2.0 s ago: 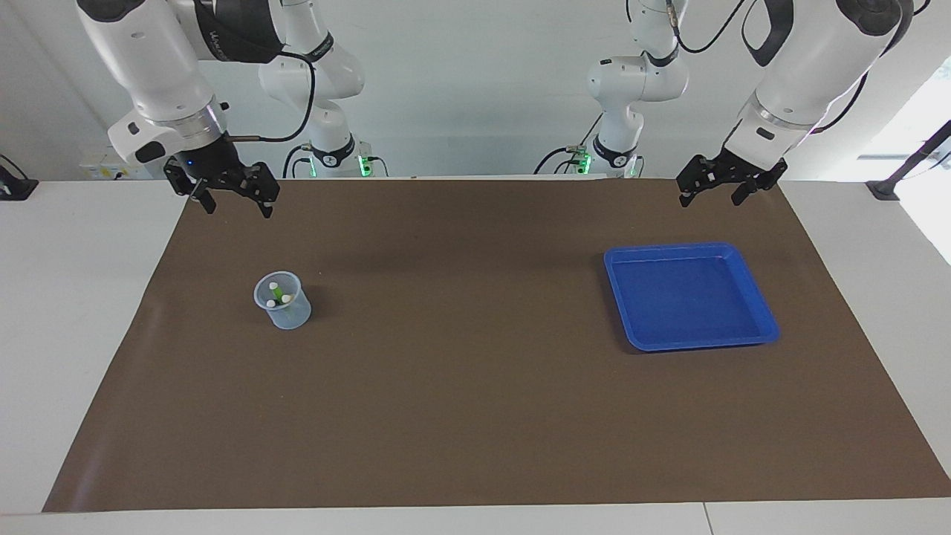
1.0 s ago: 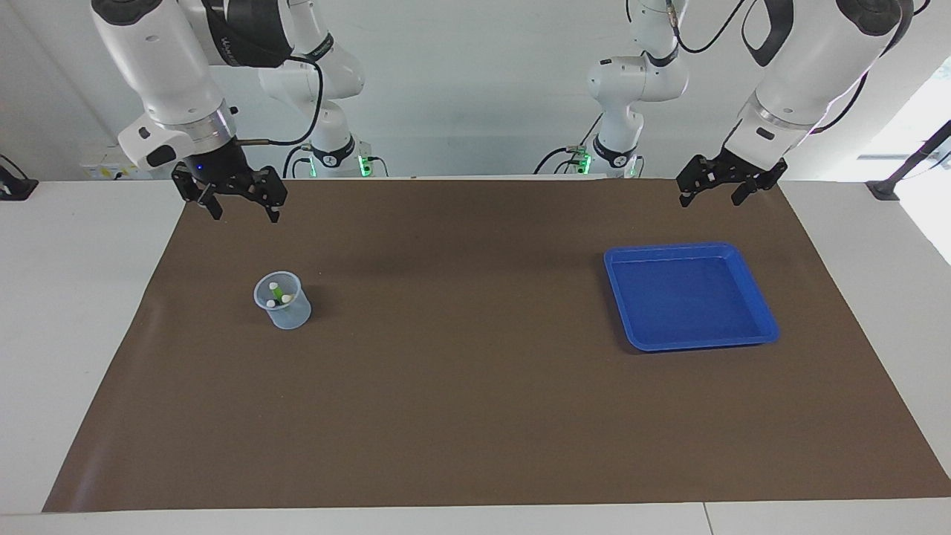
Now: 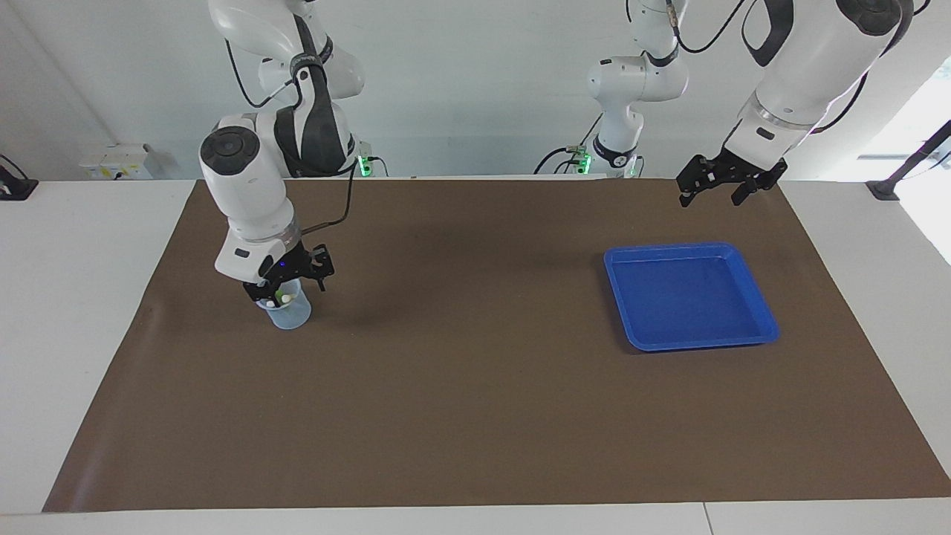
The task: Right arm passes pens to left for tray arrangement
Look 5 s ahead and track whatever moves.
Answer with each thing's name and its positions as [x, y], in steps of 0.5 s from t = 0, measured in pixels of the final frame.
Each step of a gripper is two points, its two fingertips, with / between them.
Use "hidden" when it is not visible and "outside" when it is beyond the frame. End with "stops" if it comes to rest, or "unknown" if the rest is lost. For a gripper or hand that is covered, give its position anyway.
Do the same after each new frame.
yellow pen: [284, 309] [284, 309] [284, 309] [284, 309] [284, 309] [283, 304] [281, 295] [297, 257] [397, 244] [491, 232] [547, 212]
robot's left gripper: [687, 202]/[735, 200] [687, 202]/[735, 200] [687, 202]/[735, 200] [687, 202]/[735, 200] [687, 202]/[735, 200] [687, 202]/[735, 200] [687, 202]/[735, 200] [687, 202]/[735, 200] [690, 203]/[737, 200] [688, 213]/[722, 197] [675, 229]/[680, 197]
robot's right gripper: [279, 303]/[321, 288] [278, 306]/[311, 293] [276, 307]/[306, 294] [281, 304]/[304, 295] [282, 304]/[302, 296] [286, 301]/[294, 298] [273, 290]/[282, 287] [281, 252]/[290, 251] [374, 240]/[380, 241] [460, 228]/[465, 231] [516, 209]/[520, 212]

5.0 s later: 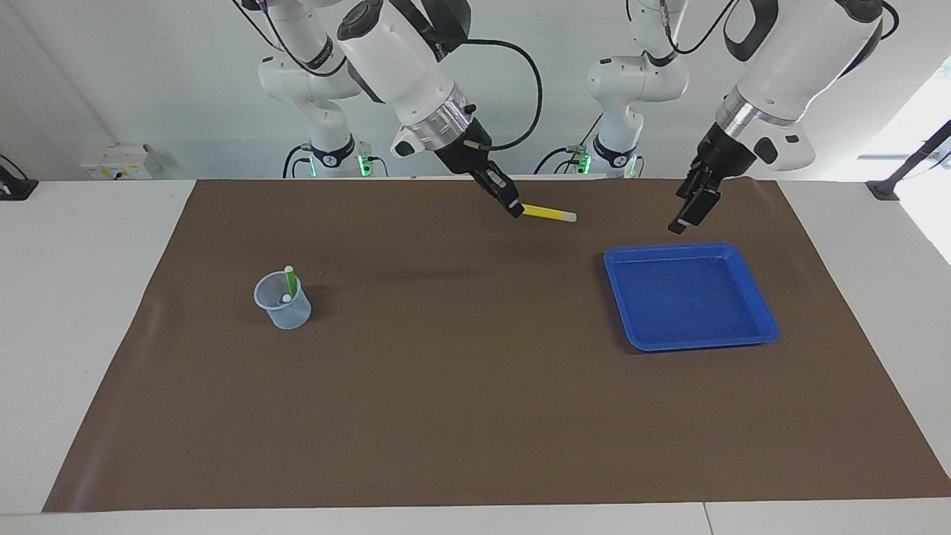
green pen: [293, 288] [293, 288] [292, 291] [287, 303] stops
robot's left gripper: [678, 229]/[685, 197] [652, 220]/[634, 183] [609, 204]/[582, 168] [588, 208]/[558, 174] [582, 217]/[552, 184] [581, 219]/[553, 189] [576, 219]/[552, 194] [564, 214]/[553, 203] [559, 211]/[554, 204] [564, 212]/[558, 206] [573, 216]/[568, 210]
robot's right gripper: [514, 210]/[519, 214] [522, 199]/[526, 202] [522, 198]/[526, 202] [522, 198]/[527, 201] [522, 198]/[527, 201] [522, 198]/[527, 201] [522, 197]/[527, 201] [523, 198]/[527, 201] [522, 199]/[527, 203] [507, 192]/[526, 207] [420, 199]/[454, 217]

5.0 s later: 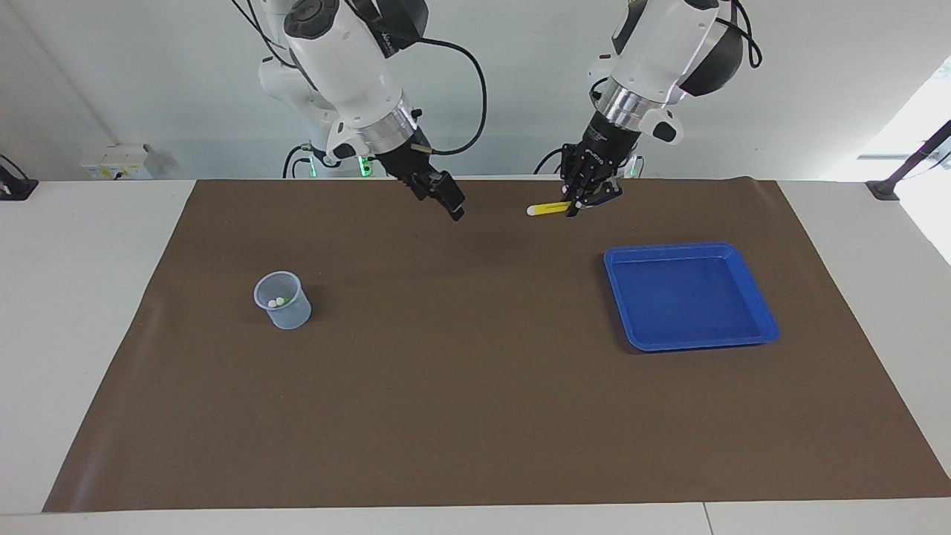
yellow pen: [557, 208] [596, 218] [629, 245] [661, 272] [662, 291] [660, 301] [655, 306] stops
robot's left gripper: [571, 215]/[565, 209] [608, 228]/[605, 222] [639, 250]/[641, 245] [663, 284]/[669, 281] [665, 306]/[672, 305] [660, 312]/[667, 311] [652, 312]/[672, 310] [647, 311]/[683, 308] [656, 301]/[693, 299] [665, 285]/[703, 279] [672, 255]/[707, 247]
robot's right gripper: [427, 197]/[459, 216] [358, 220]/[398, 233] [264, 239]/[312, 245] [191, 232]/[245, 234] [203, 213]/[259, 213] [217, 212]/[273, 211] [217, 208]/[273, 207] [214, 210]/[267, 217] [229, 248]/[270, 272] [261, 275]/[288, 308] [283, 283]/[299, 311]

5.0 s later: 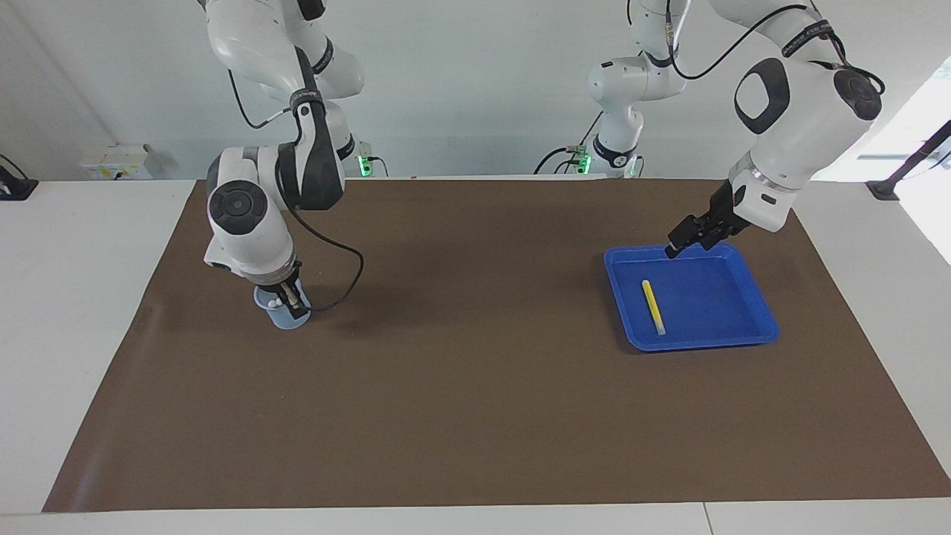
green pen: [285, 306] [285, 306] [286, 305] [287, 304] [288, 302] [289, 274] [323, 251] [429, 240] [509, 214] [535, 200] [551, 190]
robot's left gripper: [672, 255]/[706, 246] [687, 254]/[691, 252] [682, 255]/[697, 250] [677, 254]/[708, 244] [686, 254]/[691, 252] [680, 255]/[698, 249] [674, 254]/[704, 242] [670, 247]/[690, 228] [657, 226]/[651, 194] [610, 214]/[593, 177] [579, 219]/[561, 184]
robot's right gripper: [282, 283]/[298, 311] [281, 285]/[294, 310] [277, 287]/[289, 311] [277, 291]/[285, 308] [275, 292]/[279, 299] [262, 256]/[266, 263] [293, 234]/[297, 240] [401, 226]/[402, 233] [481, 198]/[482, 205] [521, 177]/[521, 184] [525, 173]/[526, 180]

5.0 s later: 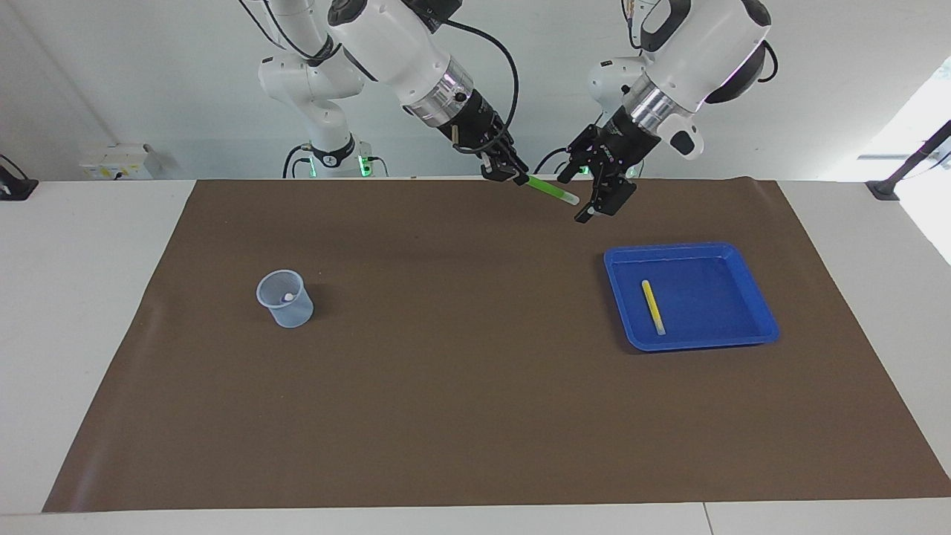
green pen: [551, 190] [551, 190] [551, 191] [551, 194] [551, 195] [554, 196] [597, 207] [653, 219] [682, 246] [694, 271] [691, 288]
robot's left gripper: [580, 220]/[563, 184] [572, 215]/[557, 182] [564, 210]/[556, 193] [559, 204]/[556, 197] [559, 204]/[556, 197] [565, 206]/[561, 200] [607, 218]/[604, 212] [664, 229]/[664, 224] [693, 252]/[697, 249] [700, 288]/[706, 286] [694, 300]/[701, 299]
robot's right gripper: [525, 173]/[525, 181] [525, 172]/[526, 180] [526, 173]/[526, 180] [526, 176]/[526, 183] [526, 174]/[527, 184] [510, 162]/[516, 197] [432, 179]/[456, 207] [334, 212]/[375, 227] [273, 257]/[322, 258] [260, 298]/[308, 288] [264, 306]/[310, 295]

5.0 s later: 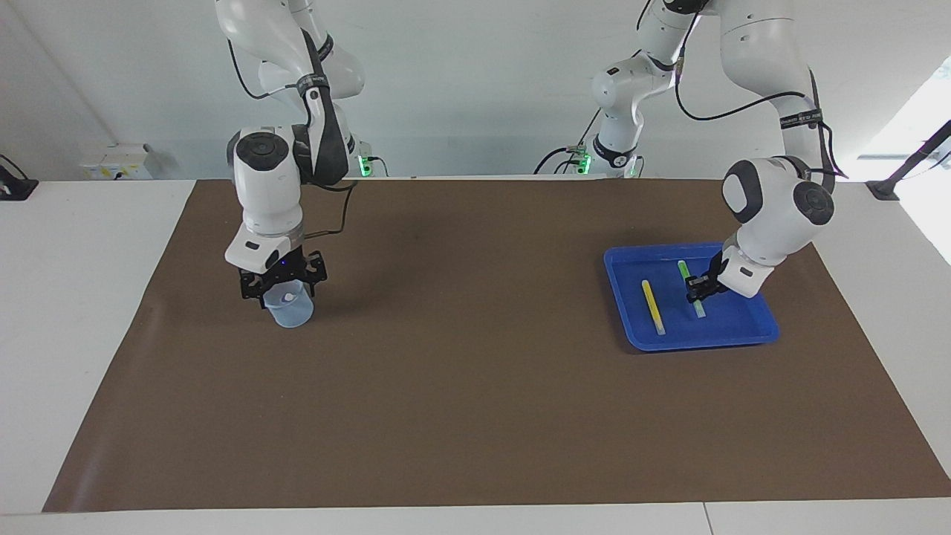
purple pen: [291, 305] [291, 305] [291, 305] [291, 296] [297, 269] [387, 253] [479, 222] [528, 202] [551, 192] [565, 186] [565, 186]
robot's left gripper: [694, 300]/[700, 299] [689, 301]/[705, 299] [684, 301]/[718, 295] [686, 300]/[721, 294] [699, 278]/[711, 275] [681, 244]/[684, 243] [656, 219]/[676, 201] [657, 202]/[657, 173] [610, 183]/[596, 150] [594, 200]/[574, 166] [591, 211]/[571, 178]
robot's right gripper: [265, 306]/[310, 295] [274, 305]/[303, 298] [285, 303]/[293, 301] [270, 293]/[279, 292] [274, 263]/[284, 263] [364, 251]/[370, 253] [450, 220]/[453, 223] [501, 197]/[504, 202] [526, 188]/[530, 193] stops

